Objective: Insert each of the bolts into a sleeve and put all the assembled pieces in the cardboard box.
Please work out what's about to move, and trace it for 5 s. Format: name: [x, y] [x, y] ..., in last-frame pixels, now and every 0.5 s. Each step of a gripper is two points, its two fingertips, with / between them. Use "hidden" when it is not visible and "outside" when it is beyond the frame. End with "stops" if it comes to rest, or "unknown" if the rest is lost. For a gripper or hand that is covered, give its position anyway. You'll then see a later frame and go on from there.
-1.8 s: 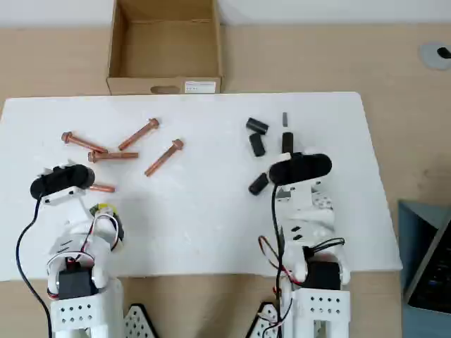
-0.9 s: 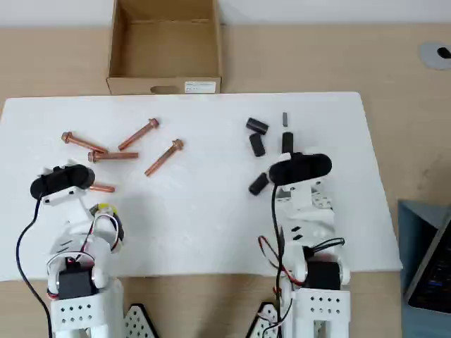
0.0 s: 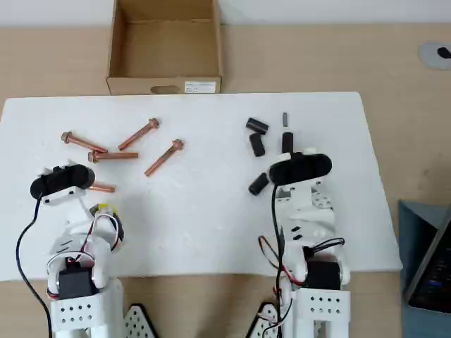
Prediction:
black sleeve: hidden hidden hidden hidden hidden [302, 170] [302, 170] [302, 170] [304, 168] [311, 154] [315, 164]
left gripper: [98, 205]/[104, 204] [98, 205]/[104, 204] [85, 197]/[92, 196] [83, 187]/[91, 186] [82, 176]/[89, 175] [80, 174]/[92, 166] [77, 184]/[99, 160] [77, 186]/[100, 159] [78, 189]/[102, 163] [77, 182]/[102, 155] [105, 145]/[129, 129]
right gripper: [290, 180]/[297, 179] [290, 180]/[297, 179] [293, 177]/[300, 177] [295, 167]/[307, 166] [296, 156]/[314, 155] [296, 153]/[318, 152] [294, 162]/[319, 161] [293, 169]/[317, 168] [297, 167]/[311, 167] [304, 151]/[319, 151] [307, 160]/[323, 161]

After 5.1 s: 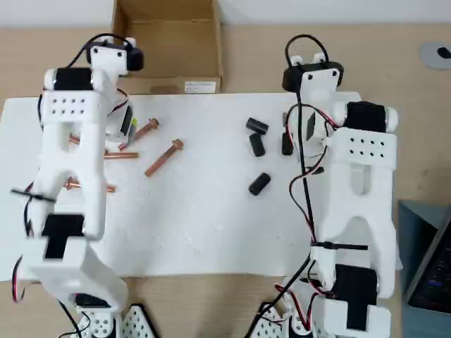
copper bolt: [139, 134] [139, 134] [139, 134] [142, 136] [140, 135] [130, 131] [120, 127] [110, 145] [116, 163] [139, 177] [164, 180]
copper bolt: [113, 156] [113, 156] [114, 156] [114, 162] [113, 167] [112, 170] [112, 173] stops
black sleeve: [316, 165] [314, 165] [314, 165] [314, 166] [316, 166] [320, 163] [324, 160] [323, 165] [323, 153] hidden [203, 207]
left gripper: [111, 137]/[135, 123] [122, 127]/[142, 118] [140, 120]/[159, 120] [144, 121]/[161, 122] [142, 120]/[158, 120] [132, 113]/[146, 112] [122, 106]/[135, 104] [107, 136]/[121, 136] [105, 159]/[119, 156] [122, 168]/[136, 163] [144, 169]/[159, 163]
right gripper: [308, 162]/[323, 163] [307, 162]/[322, 163] [307, 162]/[322, 163] [307, 163]/[322, 164] [308, 163]/[324, 163] [312, 162]/[328, 161] [316, 161]/[332, 159] [315, 166]/[331, 164] [314, 155]/[330, 154] [249, 181]/[262, 174] [210, 204]/[221, 194]

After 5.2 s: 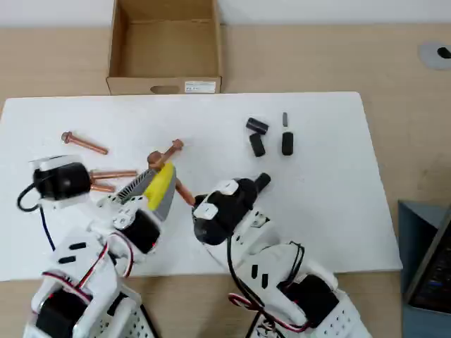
copper bolt: [173, 180] [181, 187] [188, 192] [194, 204] [200, 215] [205, 217] [221, 208] [258, 182] hidden hidden hidden
left gripper: [154, 168]/[169, 163] [163, 172]/[177, 168] [171, 177]/[187, 174] [176, 186]/[192, 187] [181, 195]/[198, 200] [173, 188]/[195, 190] [141, 181]/[148, 179] [101, 194]/[108, 192] [106, 204]/[113, 204] stops
right gripper: [198, 213]/[209, 201] [194, 217]/[206, 206] [195, 217]/[206, 206] [195, 217]/[206, 206] [195, 217]/[206, 206] [196, 217]/[208, 206] [211, 206]/[224, 196] [252, 172]/[266, 165] [247, 112]/[262, 106] [210, 56]/[223, 50] [198, 51]/[210, 46]

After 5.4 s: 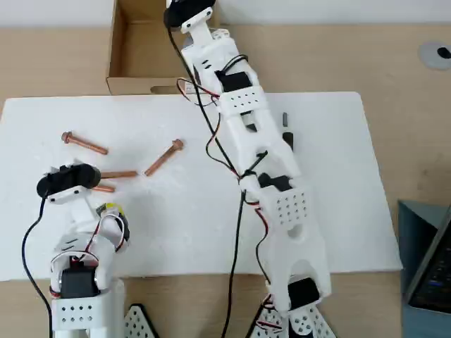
black sleeve: hidden hidden hidden hidden [257, 145] [257, 145] [257, 145] [257, 145] [257, 142] [258, 134] hidden
right gripper: [188, 47]/[200, 42] [192, 41]/[213, 35] [205, 45]/[226, 37] [222, 75]/[244, 68] [240, 111]/[264, 106] [243, 128]/[267, 122] [246, 143]/[269, 137] [248, 147]/[268, 142] [250, 142]/[264, 138] [261, 126]/[276, 122] [284, 132]/[300, 129]

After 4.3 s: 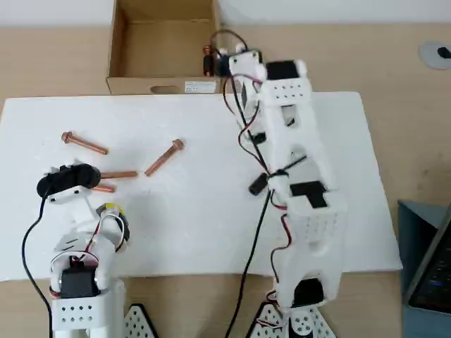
black sleeve: [258, 134] hidden hidden [319, 174] [327, 171] stops
left gripper: [106, 204]/[113, 204] [106, 204]/[113, 204] [102, 198]/[109, 196] [102, 189]/[109, 188] [111, 175]/[120, 174] [125, 161]/[138, 157] [137, 154]/[154, 148] [150, 148]/[170, 138] [158, 147]/[180, 137] [163, 149]/[186, 142] [169, 151]/[189, 148]
right gripper: [250, 132]/[265, 129] [276, 116]/[292, 113] [295, 155]/[311, 153] [311, 176]/[328, 174] [319, 174]/[336, 173] stops

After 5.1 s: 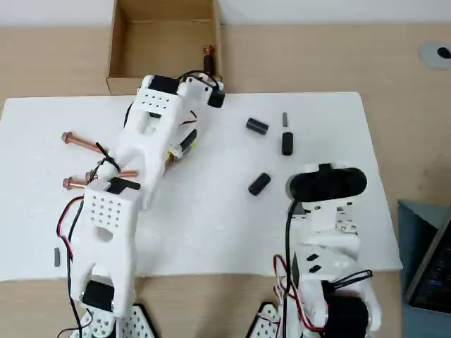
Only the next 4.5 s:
copper bolt: [167, 163] [164, 146] [154, 146] [141, 171] [139, 195] [147, 192] [158, 182] [169, 177] [179, 191] [190, 204]
black sleeve: [326, 174] [325, 175] [325, 175] [316, 176] hidden hidden hidden [197, 200] [198, 202] [198, 205]
left gripper: [170, 151]/[187, 151] [166, 130]/[182, 130] [155, 126]/[169, 127] [139, 160]/[154, 164] [130, 182]/[145, 181] [135, 179]/[150, 176] [142, 171]/[158, 166] [149, 167]/[166, 161] [159, 178]/[177, 175] [169, 190]/[187, 188]
right gripper: [318, 177]/[334, 175] [317, 178]/[334, 176] [317, 178]/[333, 177] [308, 180]/[324, 177] [273, 184]/[288, 177] [242, 191]/[256, 183] [214, 200]/[227, 189] [191, 207]/[204, 195] [191, 209]/[204, 197] [192, 211]/[204, 200]

